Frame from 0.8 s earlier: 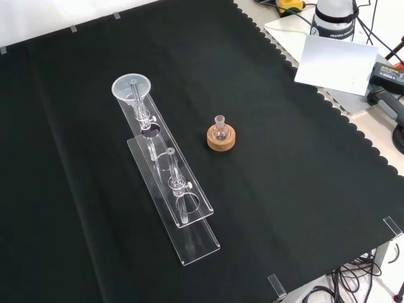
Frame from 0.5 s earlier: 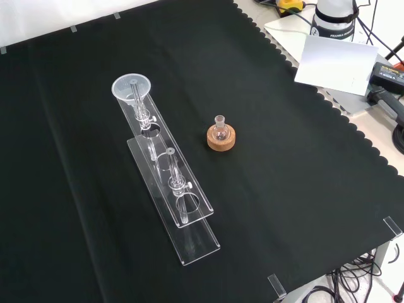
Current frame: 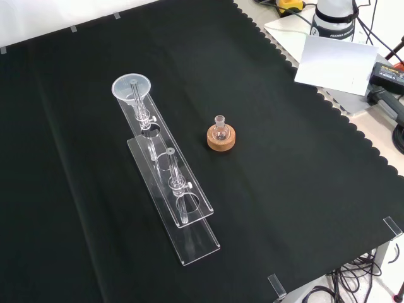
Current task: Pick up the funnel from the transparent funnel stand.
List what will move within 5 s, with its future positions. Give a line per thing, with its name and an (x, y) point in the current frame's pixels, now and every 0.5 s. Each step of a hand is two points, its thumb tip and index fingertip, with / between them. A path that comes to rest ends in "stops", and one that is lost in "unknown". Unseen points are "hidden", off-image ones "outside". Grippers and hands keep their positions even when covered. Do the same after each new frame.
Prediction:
five-fingered robot hand: outside outside outside (152, 12)/(109, 4) (148, 30)/(102, 23) (157, 62)/(102, 54) (165, 78)/(104, 71) (166, 84)/(104, 83) (167, 89)/(105, 92) (168, 92)/(105, 95) (165, 94)/(103, 98)

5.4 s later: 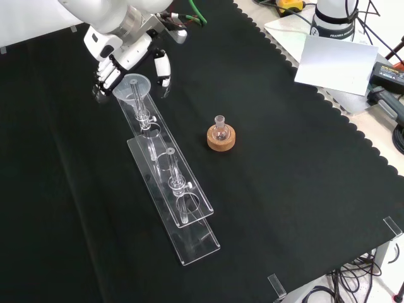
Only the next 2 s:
translucent plastic funnel: (133, 93) (133, 90) (134, 86) (138, 73) (144, 53)
five-fingered robot hand: (163, 97)/(101, 101) (162, 93)/(103, 97) (160, 90)/(106, 92) (162, 78)/(110, 77) (168, 60)/(115, 55)

